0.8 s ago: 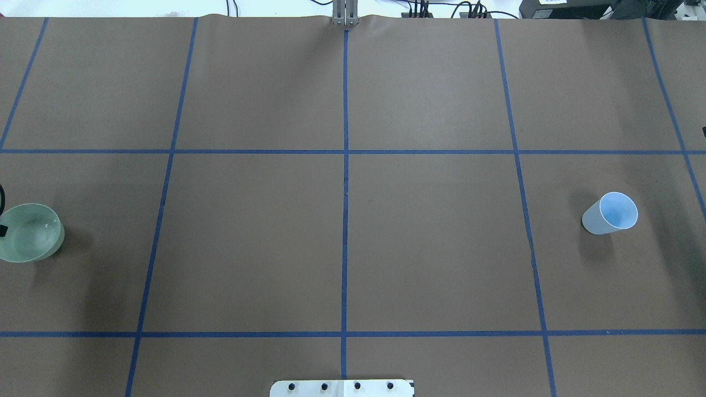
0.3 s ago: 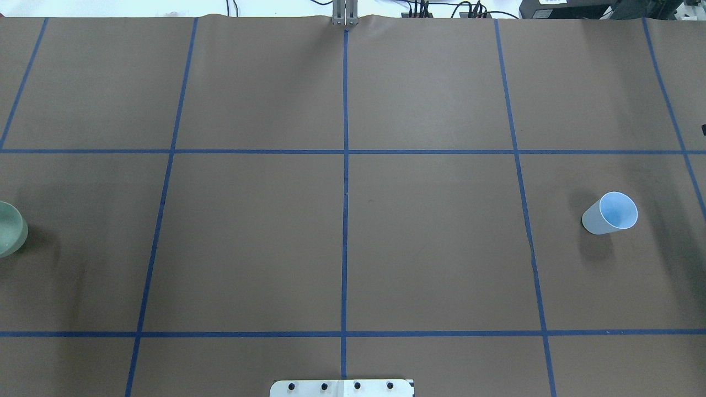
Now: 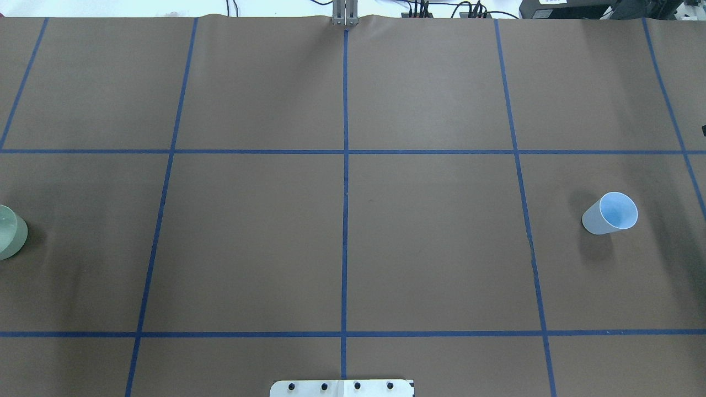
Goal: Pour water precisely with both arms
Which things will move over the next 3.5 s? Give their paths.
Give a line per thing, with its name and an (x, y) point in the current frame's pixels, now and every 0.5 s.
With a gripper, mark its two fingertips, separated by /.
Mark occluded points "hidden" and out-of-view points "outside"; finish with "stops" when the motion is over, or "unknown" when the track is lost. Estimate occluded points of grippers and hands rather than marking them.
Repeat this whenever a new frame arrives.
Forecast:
robot's right gripper: (704, 132)/outside (705, 135)/outside outside outside outside outside stops

